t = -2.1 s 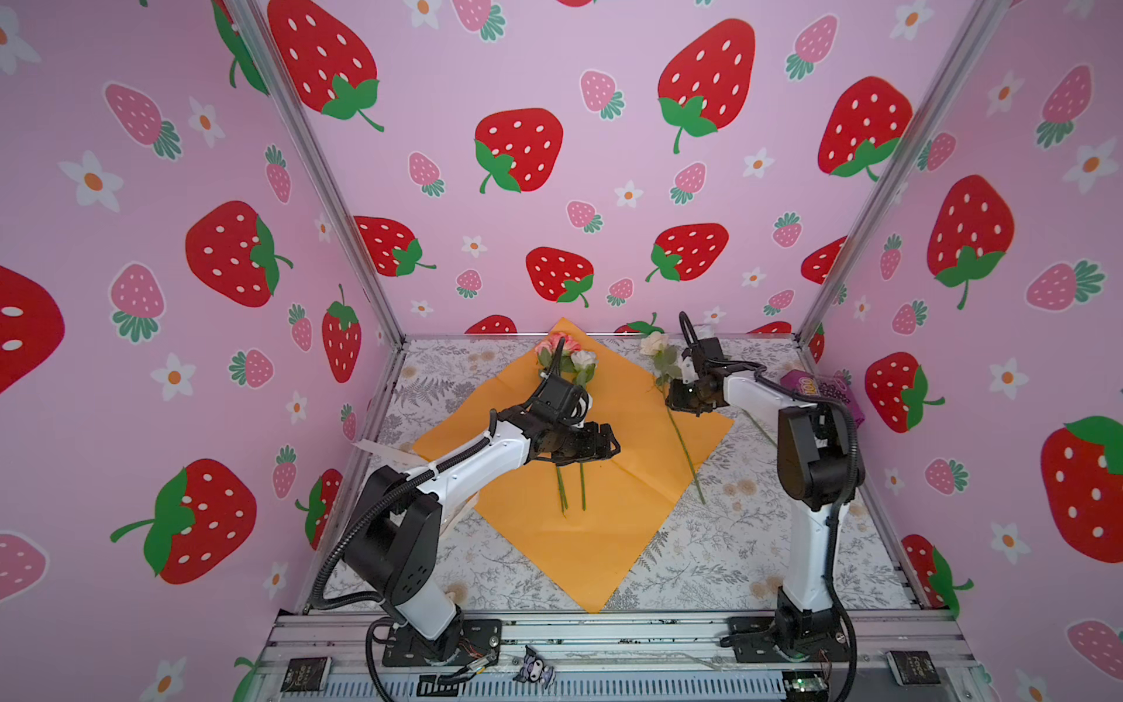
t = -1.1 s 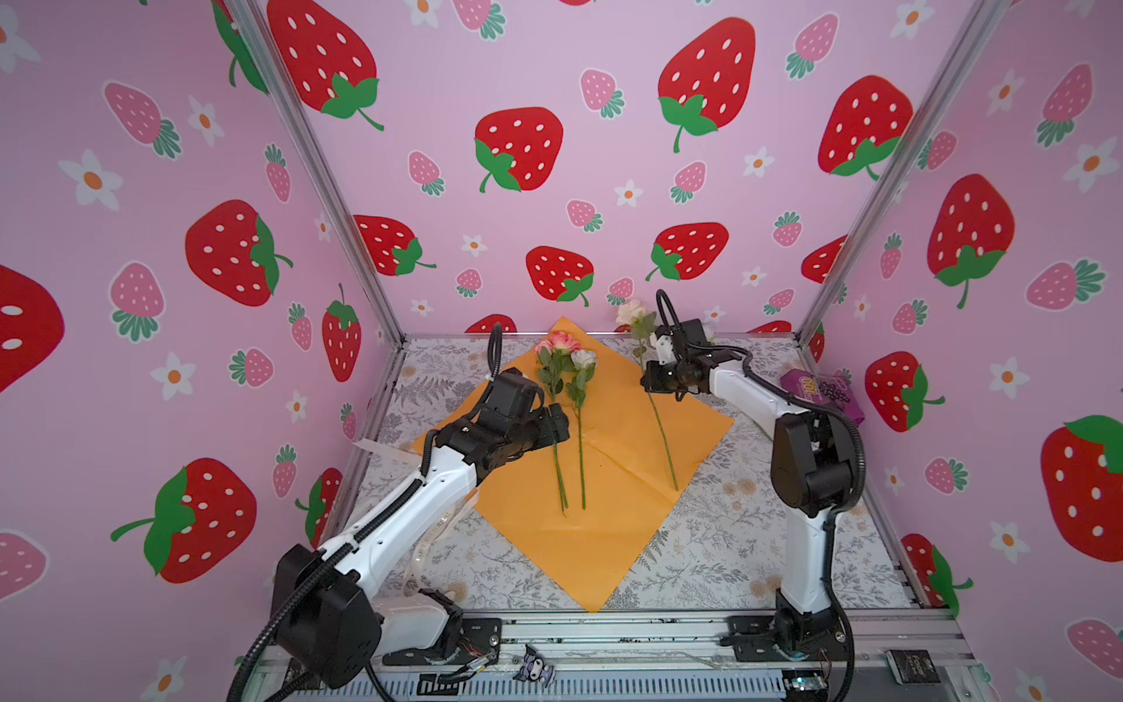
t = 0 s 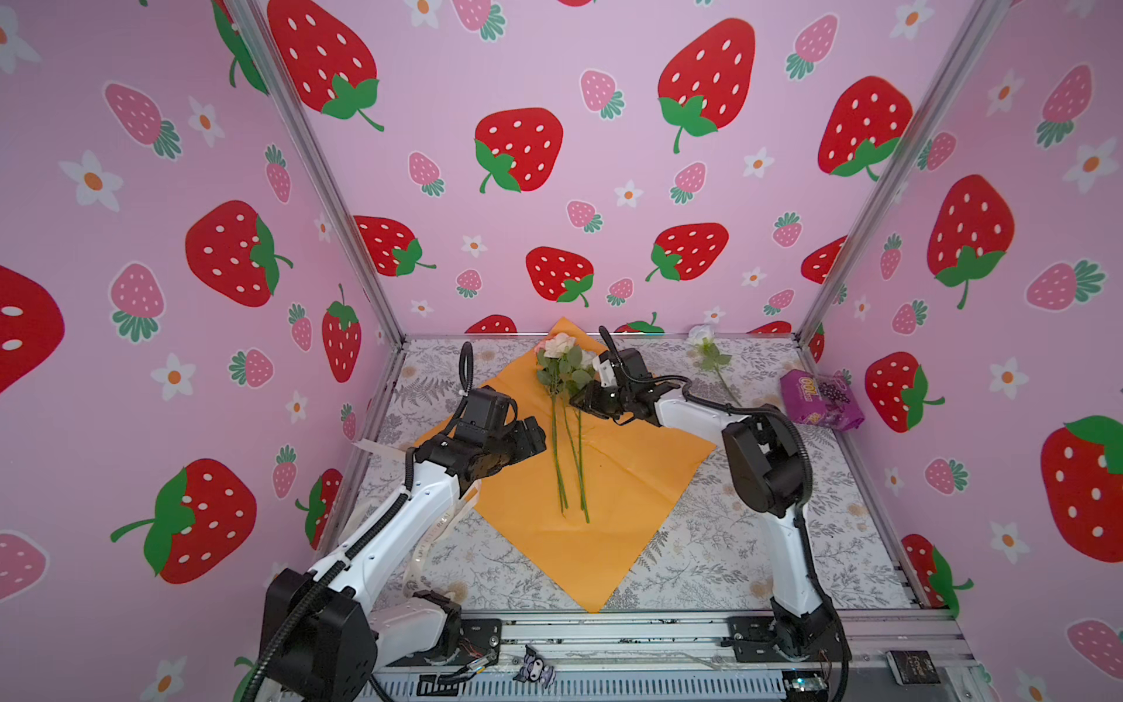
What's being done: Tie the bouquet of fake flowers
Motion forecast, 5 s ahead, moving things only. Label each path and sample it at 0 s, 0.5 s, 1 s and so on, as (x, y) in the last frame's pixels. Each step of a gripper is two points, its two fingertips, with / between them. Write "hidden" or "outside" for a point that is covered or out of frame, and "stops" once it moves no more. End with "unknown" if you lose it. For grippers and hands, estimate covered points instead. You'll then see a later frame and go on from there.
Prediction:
white fake rose: (739, 397) (739, 397) (738, 396) (738, 396) (746, 402) (649, 392) (597, 408) (584, 413) stops
left gripper: (544, 449)/(533, 419) (602, 449)/(595, 419) (647, 450)/(644, 420) (643, 450)/(641, 421) (639, 444)/(636, 414) (563, 431)/(554, 401) (527, 438)/(515, 411) (525, 440)/(513, 414) (527, 439)/(514, 412) (530, 446)/(518, 419) (541, 480)/(530, 453)
right gripper: (572, 404)/(581, 391) (660, 399)/(664, 380) (729, 393)/(729, 370) (724, 388)/(724, 367) (727, 386)/(727, 365) (638, 376)/(641, 361) (589, 388)/(597, 374) (574, 396)/(583, 382) (575, 398)/(584, 383) (598, 411)/(609, 392) (613, 519)/(628, 499)

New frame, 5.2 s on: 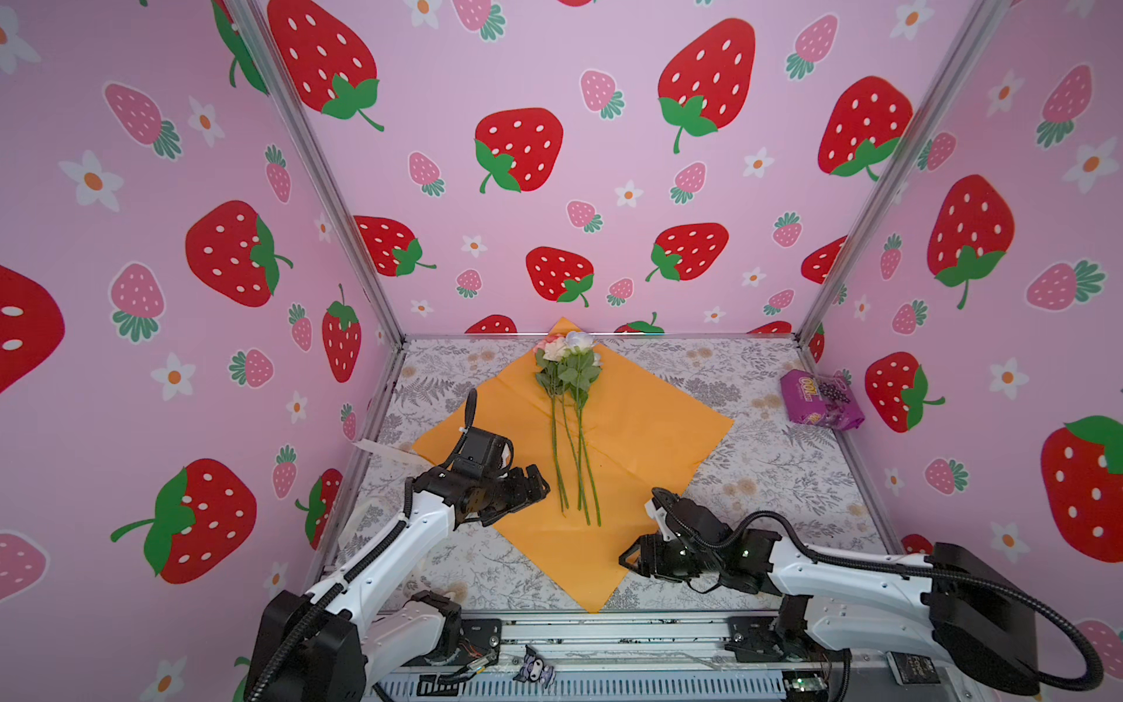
left gripper: (546, 493)/(535, 467) (544, 505)/(535, 477) (537, 500)/(528, 470) (546, 504)/(540, 479) (558, 513)/(553, 492) (555, 515)/(553, 494) (549, 519)/(549, 498) (549, 519)/(549, 498) (547, 518)/(547, 497) (545, 518)/(545, 497) (537, 522)/(537, 501)
right gripper: (619, 562)/(635, 542) (607, 560)/(625, 542) (590, 504)/(607, 491) (587, 489)/(604, 476) (583, 481)/(600, 467) (585, 490)/(602, 476) (600, 522)/(609, 504) (617, 525)/(621, 504) (633, 520)/(637, 499) (638, 516)/(641, 495) (611, 514)/(612, 493)

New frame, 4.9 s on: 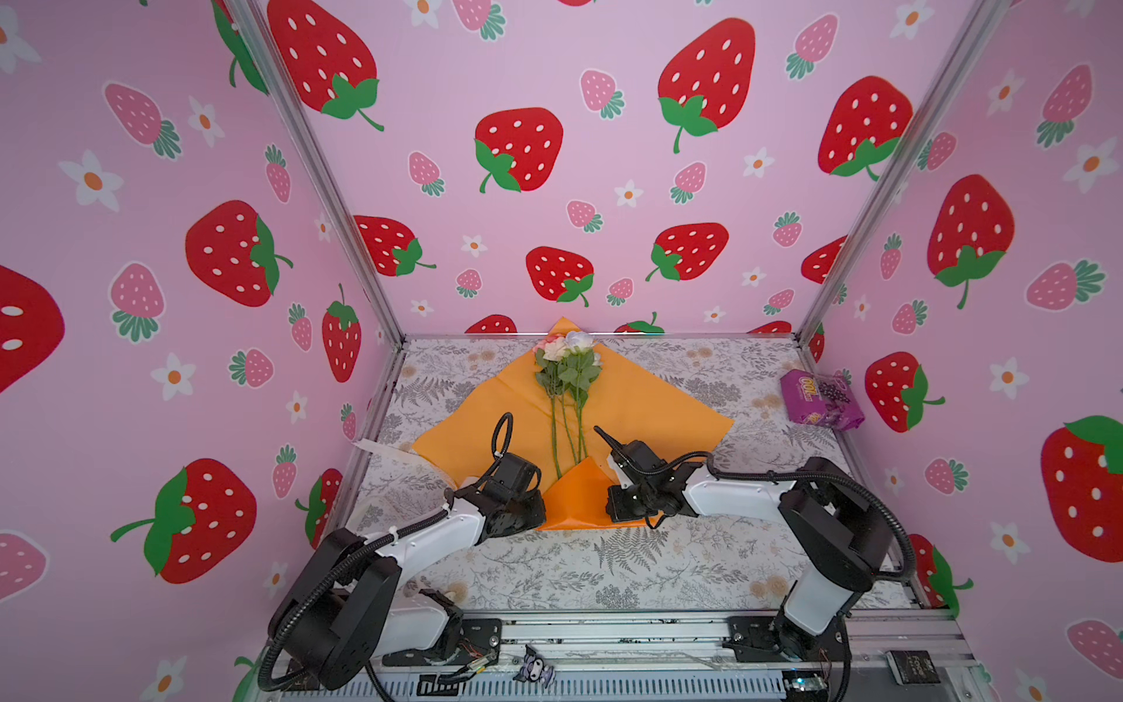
orange wrapping paper: (574, 437) (574, 437) (574, 437) (574, 437) (574, 437) (574, 437) (576, 437) (578, 437) (588, 436) (599, 435) (610, 434)
cream fake rose: (570, 418) (570, 418) (570, 418) (570, 418) (570, 418) (570, 418) (571, 418) (572, 418) (581, 417) (592, 417) (603, 416)
white fake rose: (583, 416) (583, 416) (583, 416) (583, 416) (583, 416) (583, 416) (584, 416) (586, 416) (595, 415) (606, 415) (617, 414)
pink fake rose: (555, 412) (555, 412) (555, 412) (555, 412) (555, 412) (555, 412) (555, 413) (556, 414) (565, 414) (576, 413) (587, 413)
pale blush fake rose: (581, 421) (581, 421) (581, 421) (581, 421) (581, 421) (581, 421) (583, 421) (586, 421) (595, 421) (606, 420) (617, 420)
left gripper: (540, 521)/(540, 500) (523, 525)/(523, 505) (531, 527)/(529, 506) (552, 515)/(547, 491) (556, 512)/(552, 488) (562, 507)/(556, 482) (575, 506)/(570, 482) (590, 507)/(586, 482) (599, 507)/(596, 482) (607, 506)/(603, 482) (614, 506)/(611, 481)
right gripper: (609, 514)/(611, 493) (618, 514)/(619, 493) (630, 510)/(634, 489) (631, 508)/(639, 488) (667, 495)/(683, 479) (681, 487)/(699, 476) (690, 481)/(707, 470) (698, 473)/(716, 463) (708, 467)/(726, 456) (718, 461)/(736, 450) (728, 454)/(745, 444)

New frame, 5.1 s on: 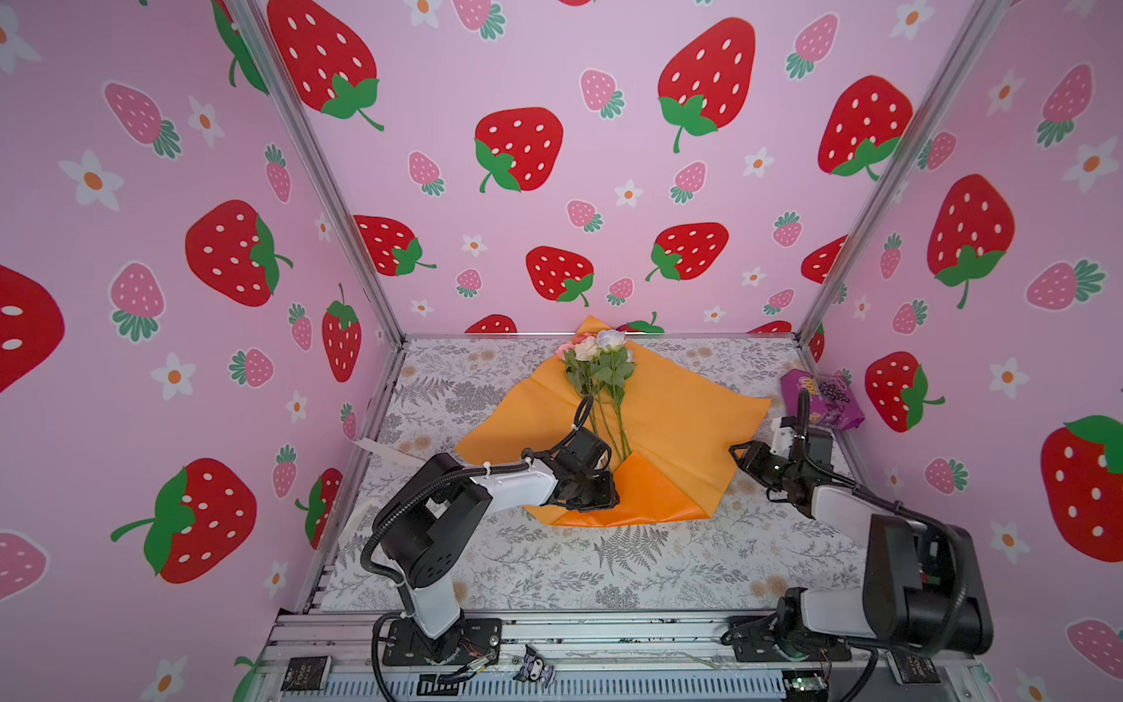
orange wrapping paper: (612, 433) (612, 433) (612, 433) (613, 433) (615, 433) (617, 432) (616, 431) (624, 425) (635, 423) (641, 424) (647, 424)
left gripper: (616, 505)/(612, 481) (606, 505)/(602, 481) (595, 505)/(592, 481) (563, 508)/(563, 488) (526, 508)/(533, 493) (530, 493)/(546, 474) (528, 476)/(541, 459) (542, 470)/(552, 453) (575, 459)/(572, 433) (589, 457)/(588, 430) (604, 454)/(604, 428)
right gripper: (730, 453)/(747, 442) (680, 478)/(693, 463) (630, 503)/(639, 485) (610, 512)/(618, 492) (609, 511)/(618, 491) (609, 511)/(618, 491) (609, 511)/(618, 491) (609, 511)/(618, 491) (609, 509)/(618, 491) (609, 503)/(620, 487) (609, 497)/(622, 483)

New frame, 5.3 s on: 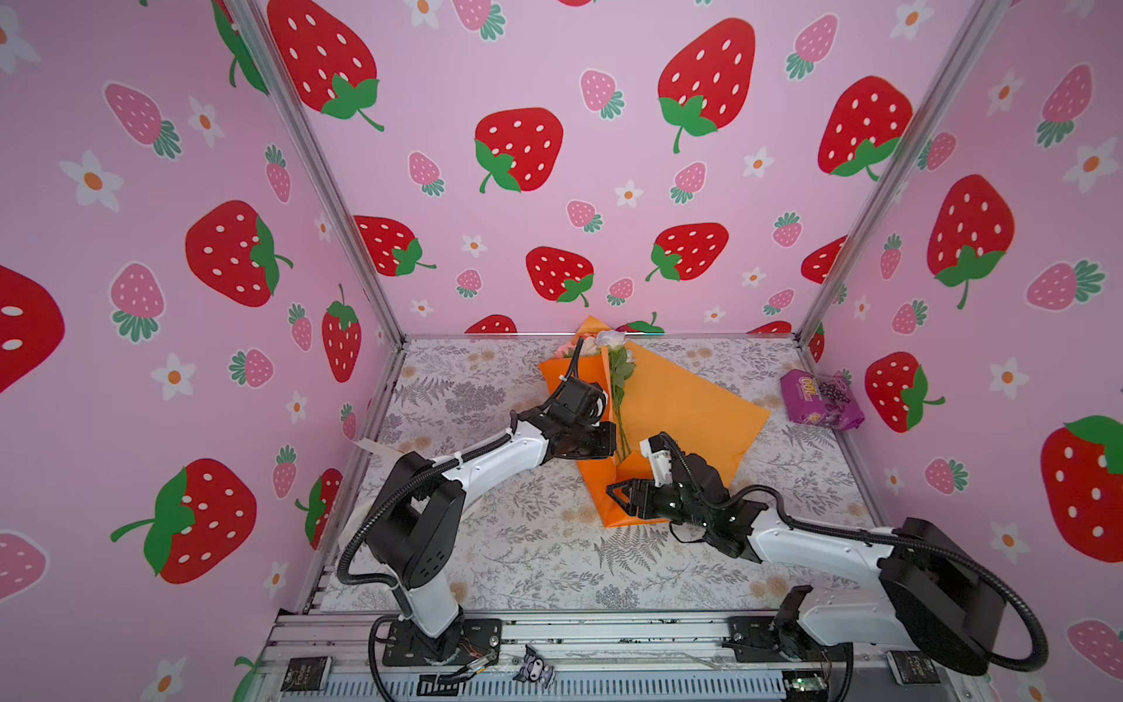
left gripper: (612, 453)/(614, 426) (615, 455)/(614, 429) (623, 452)/(621, 429) (608, 449)/(599, 429) stops
right gripper: (609, 493)/(623, 481) (611, 487)/(626, 474) (622, 488)/(636, 476) (629, 493)/(643, 480) (632, 492)/(646, 480) (610, 485)/(625, 472) (607, 502)/(619, 486) (611, 511)/(622, 495) (605, 504)/(619, 488) (603, 498)/(618, 482) (601, 491)/(616, 475)

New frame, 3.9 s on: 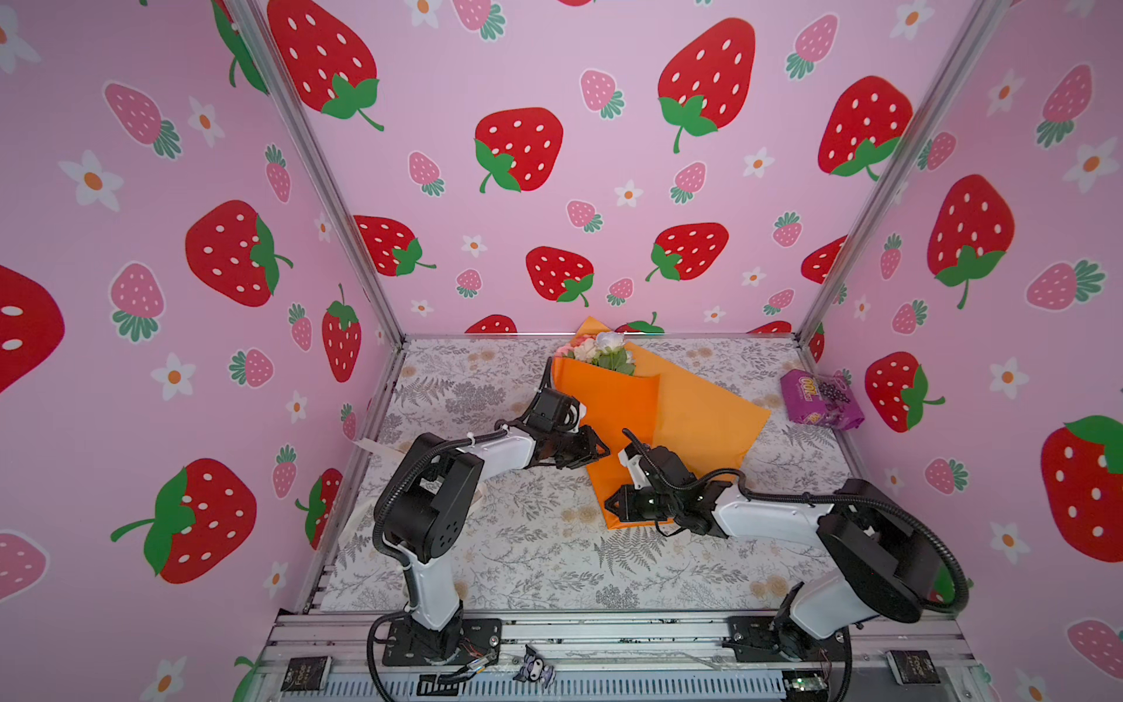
left gripper: (609, 453)/(593, 432) (609, 453)/(593, 432) (609, 453)/(593, 432) (609, 453)/(593, 432) (595, 441)/(591, 423) (580, 423)/(583, 407) (562, 397)/(568, 383) (542, 379)/(549, 364) (566, 393)/(564, 374) (626, 447)/(615, 421) (644, 494)/(638, 465)
right gripper: (605, 505)/(619, 490) (603, 499)/(618, 483) (601, 492)/(616, 476) (612, 503)/(624, 485) (620, 512)/(631, 493) (621, 512)/(632, 493) (621, 512)/(632, 493) (621, 512)/(633, 493) (633, 494)/(649, 478) (667, 472)/(688, 459) (706, 483)/(727, 471)

